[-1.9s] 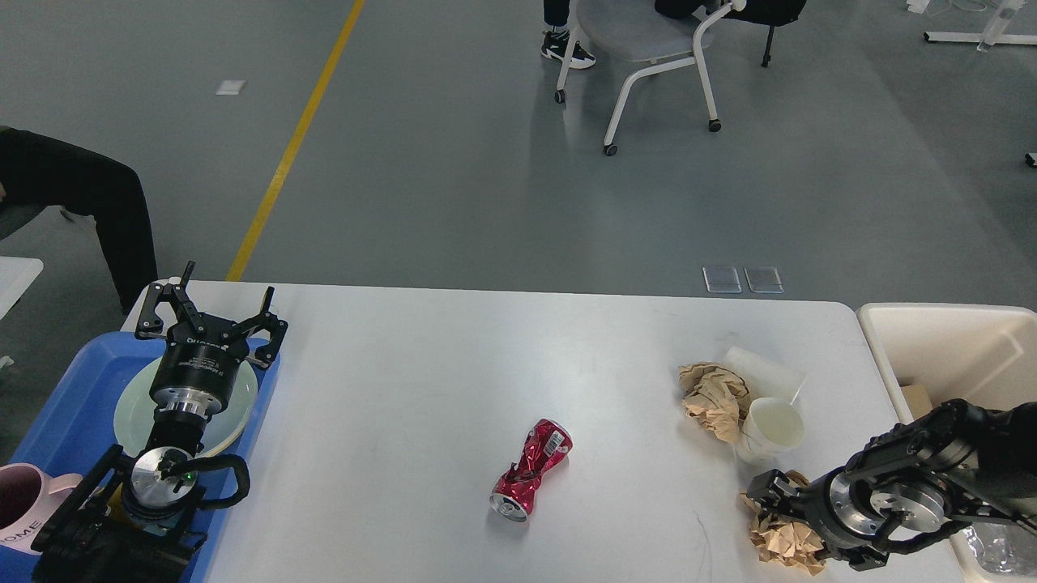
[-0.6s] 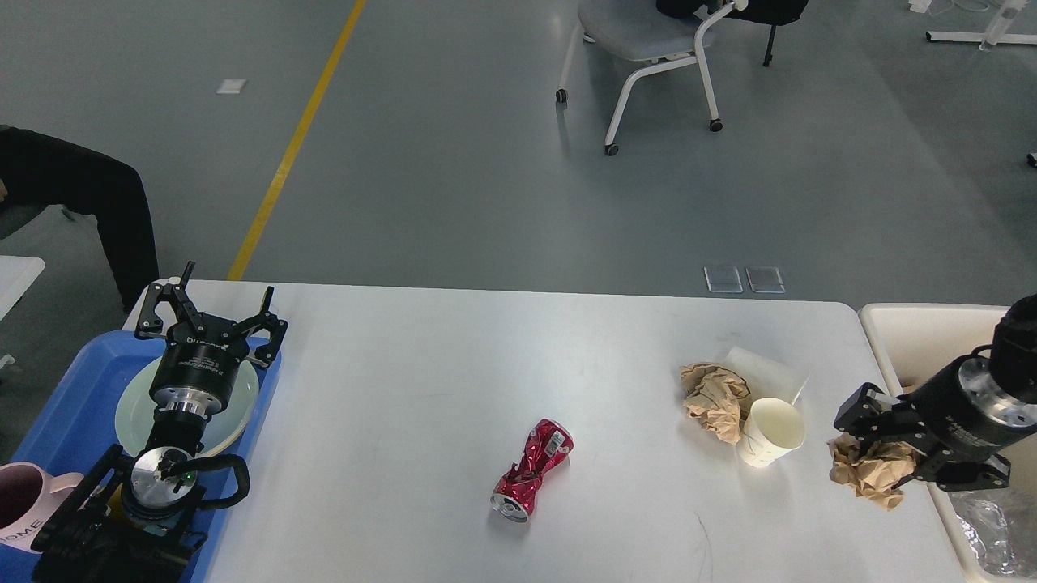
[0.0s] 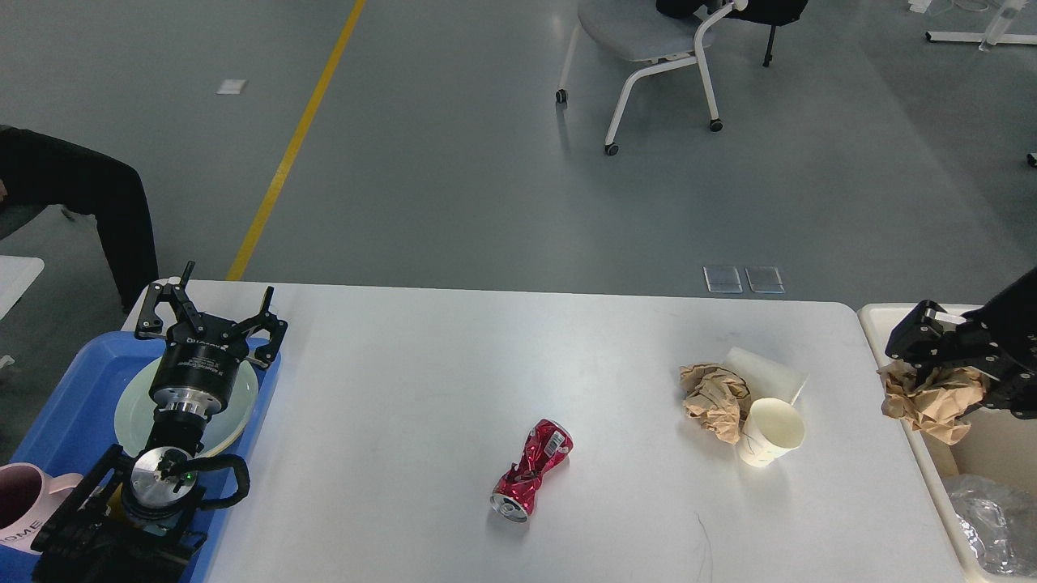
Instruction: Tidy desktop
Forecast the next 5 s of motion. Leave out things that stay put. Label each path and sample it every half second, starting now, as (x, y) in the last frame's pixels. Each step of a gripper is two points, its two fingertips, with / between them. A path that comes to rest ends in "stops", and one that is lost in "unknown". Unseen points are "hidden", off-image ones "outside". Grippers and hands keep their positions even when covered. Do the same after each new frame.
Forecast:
crumpled brown paper ball: (933, 400) (984, 418) (1018, 456) (1012, 490) (1003, 504) (993, 526) (981, 534) stops
robot's right gripper: (937, 390)/(937, 390) outside outside (1030, 500)/(1030, 500) (997, 472)/outside (1007, 459)/outside (1003, 400)/outside (864, 303)/(945, 323) (776, 290)/(875, 296) (781, 295)/(880, 305) (775, 350)/(858, 367)

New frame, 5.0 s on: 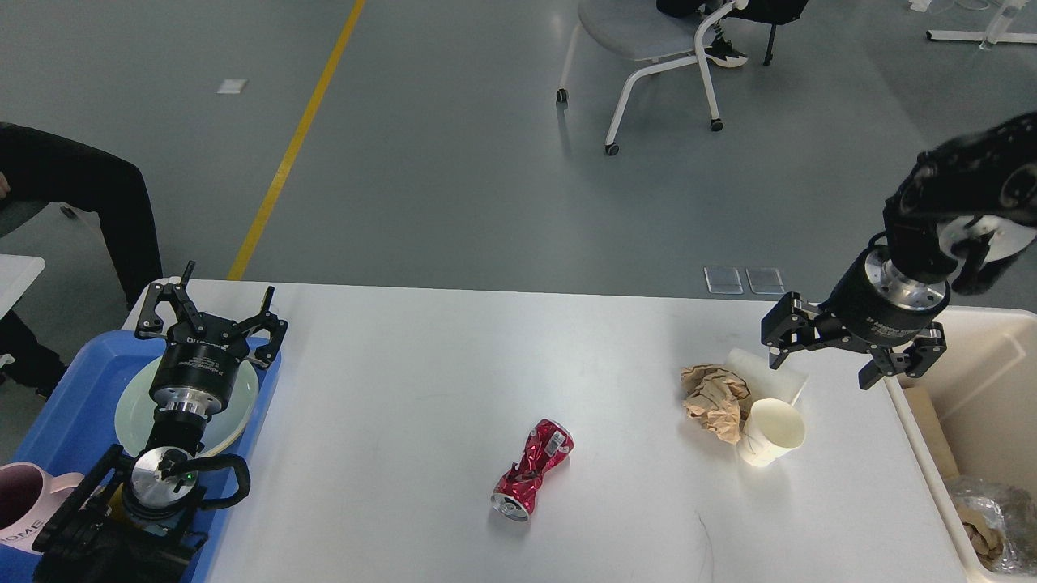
white paper cup: (771, 431) (771, 431) (770, 431) (767, 433) (757, 434) (787, 405) (842, 372) (897, 353) (1008, 402) (1027, 473) (1007, 507)
robot's right gripper: (778, 360)/(859, 378) (778, 398)/(848, 427) (775, 424)/(834, 453) (779, 441)/(785, 445) (777, 446)/(777, 446) (805, 421)/(805, 421) (875, 384)/(875, 384) (936, 362)/(936, 362) outside outside outside

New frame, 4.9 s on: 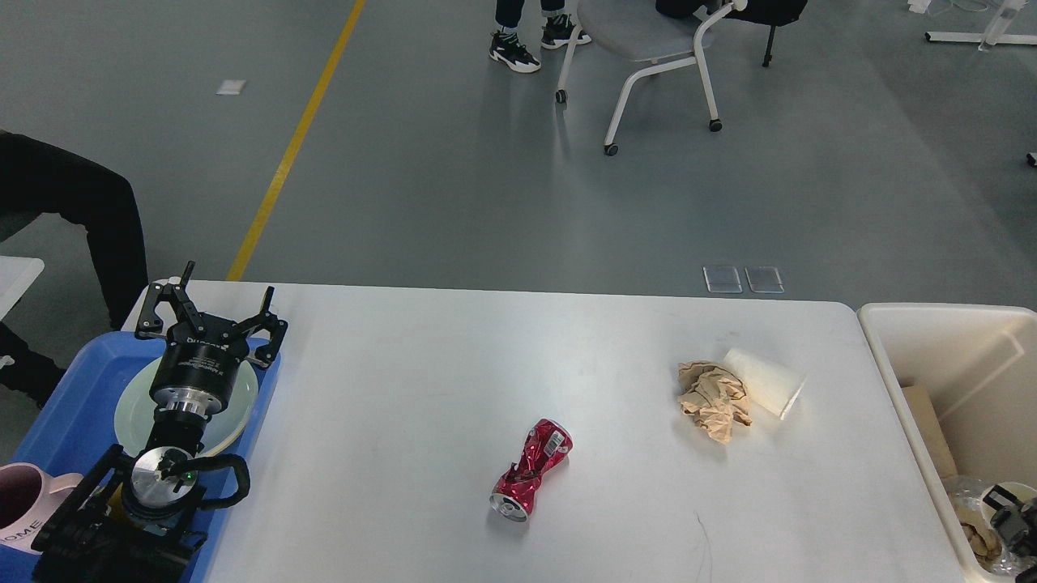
robot's right gripper: outside (1005, 489)/outside (1008, 472)/outside (966, 407)/outside (836, 325)/(920, 345) (794, 308)/(892, 317) (781, 297)/(878, 305) (765, 291)/(847, 314) (701, 363)/(765, 389) (700, 378)/(758, 407) (695, 382)/(741, 410)

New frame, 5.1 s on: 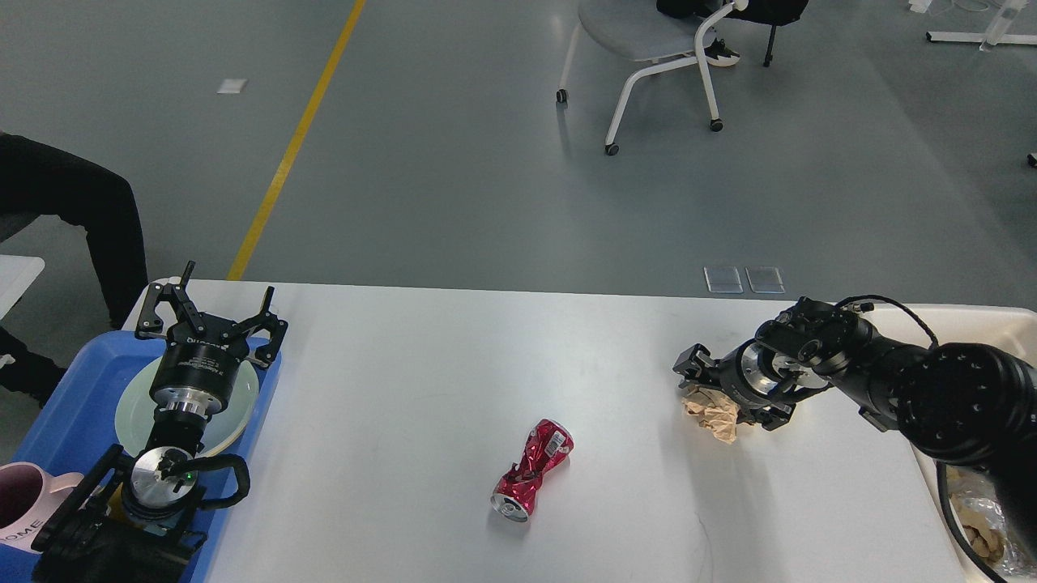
crumpled brown paper ball: (715, 403) (713, 412) (729, 397) (801, 364) (867, 326) (1019, 360) hidden (1028, 492) (1015, 497) (1003, 518) hidden
robot's right gripper: (693, 384)/(730, 407) (706, 407)/(706, 407) (707, 404)/(707, 404) (821, 352)/(821, 352) (851, 324)/(851, 324) (981, 335)/(981, 335) outside (1032, 486)/(1032, 486) (997, 463)/outside (1006, 459)/outside (1026, 383)/outside

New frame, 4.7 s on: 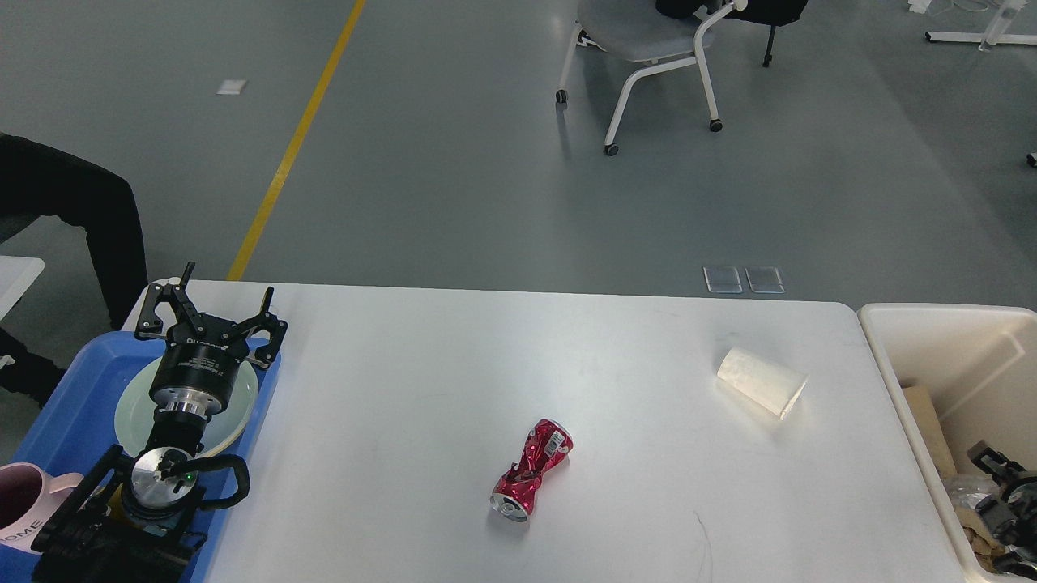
white paper cup: (762, 381) (762, 381) (762, 381) (762, 381) (762, 381) (762, 381) (762, 381) (762, 381) (763, 385) (781, 390) (837, 388)
robot's right gripper: (1009, 452)/outside (988, 311)/outside (805, 247)/(892, 253) (787, 302)/(883, 307) (778, 289)/(862, 309) (792, 339)/(854, 379) (751, 350)/(804, 388) (763, 358)/(815, 397) (775, 387)/(775, 387) (787, 409)/(787, 409) (814, 396)/(814, 396)

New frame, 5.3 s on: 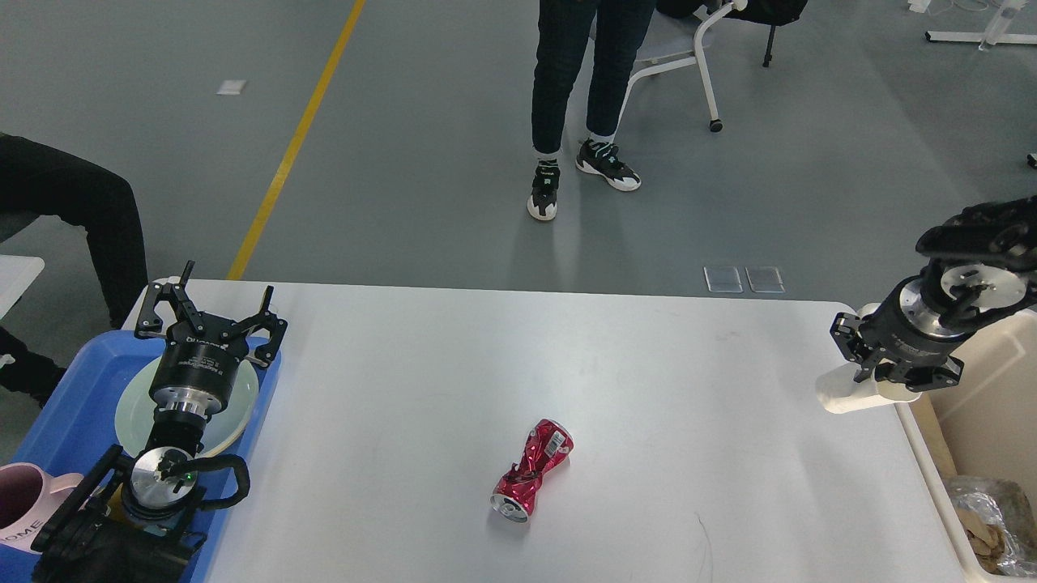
white paper cup: (865, 387) (854, 365) (843, 336) (912, 367) (954, 434) (996, 500) (982, 496) (997, 511) stops
robot's right gripper: (860, 380)/(860, 380) (857, 345)/(857, 345) (848, 315)/(848, 315) (1025, 348)/(1025, 348) outside (1011, 492)/(1011, 492) (990, 465)/outside (1002, 420)/outside (895, 323)/(969, 354) (791, 257)/(883, 270) (786, 279)/(886, 292)

